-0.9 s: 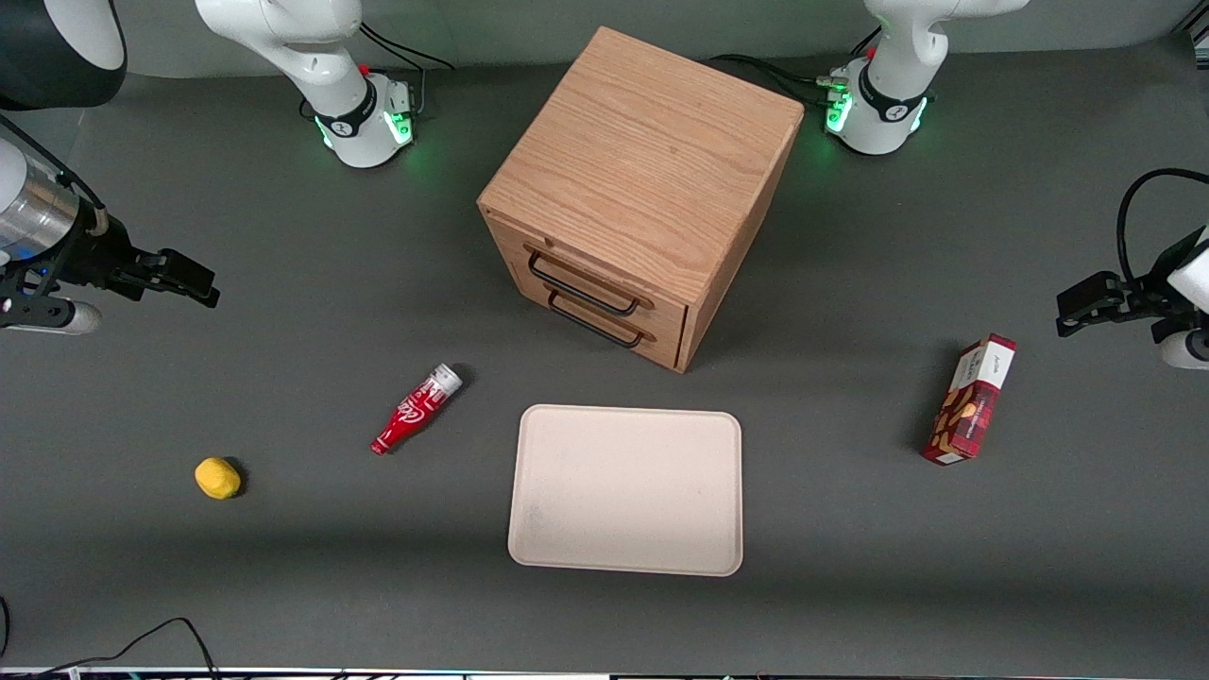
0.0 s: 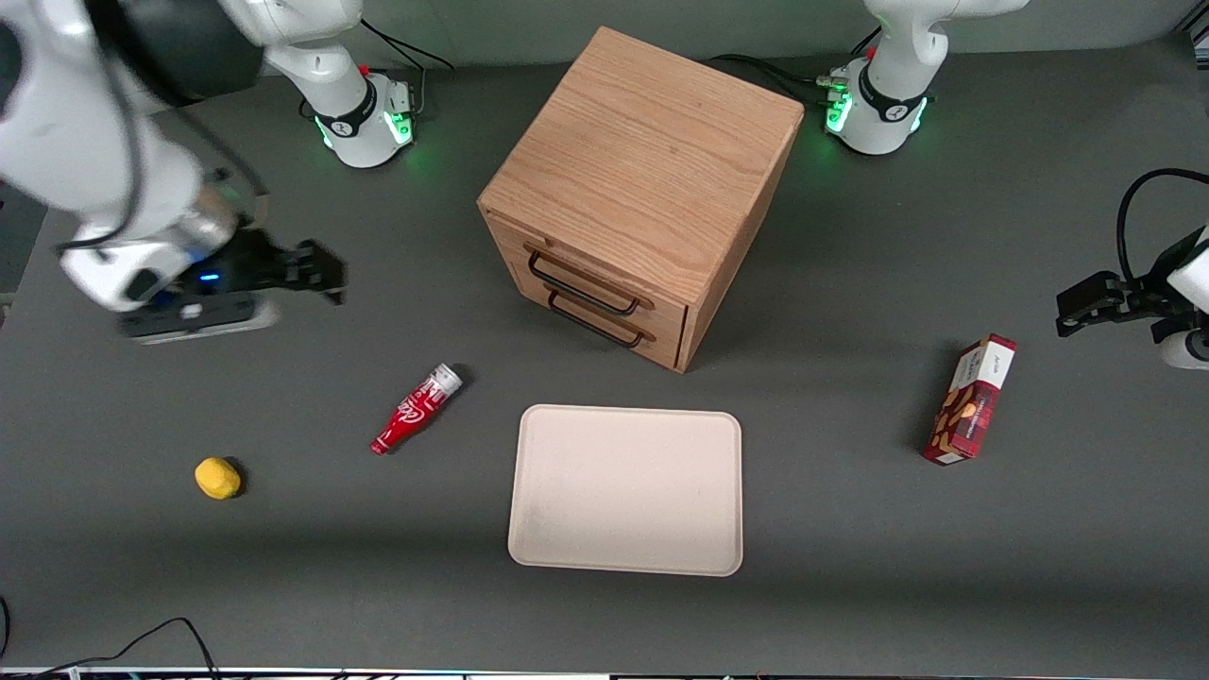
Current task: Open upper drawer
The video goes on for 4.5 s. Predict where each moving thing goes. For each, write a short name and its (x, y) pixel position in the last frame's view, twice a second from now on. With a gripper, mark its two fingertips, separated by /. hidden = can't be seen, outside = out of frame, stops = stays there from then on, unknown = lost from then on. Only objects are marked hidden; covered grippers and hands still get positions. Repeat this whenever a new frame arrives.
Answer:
wooden upper drawer: (627, 208) (627, 208) (627, 208) (627, 208) (627, 208) (627, 209) (615, 228) (578, 292) (555, 331) (543, 351)
left gripper: (342, 297)/(344, 272) (464, 274)/(451, 251) (584, 252)/(556, 231) (603, 285)/(574, 268) (602, 285)/(576, 270) (596, 281)/(575, 270) (574, 311)/(557, 301) (516, 373)/(499, 364) (472, 408)/(455, 397) (443, 423)/(424, 409)

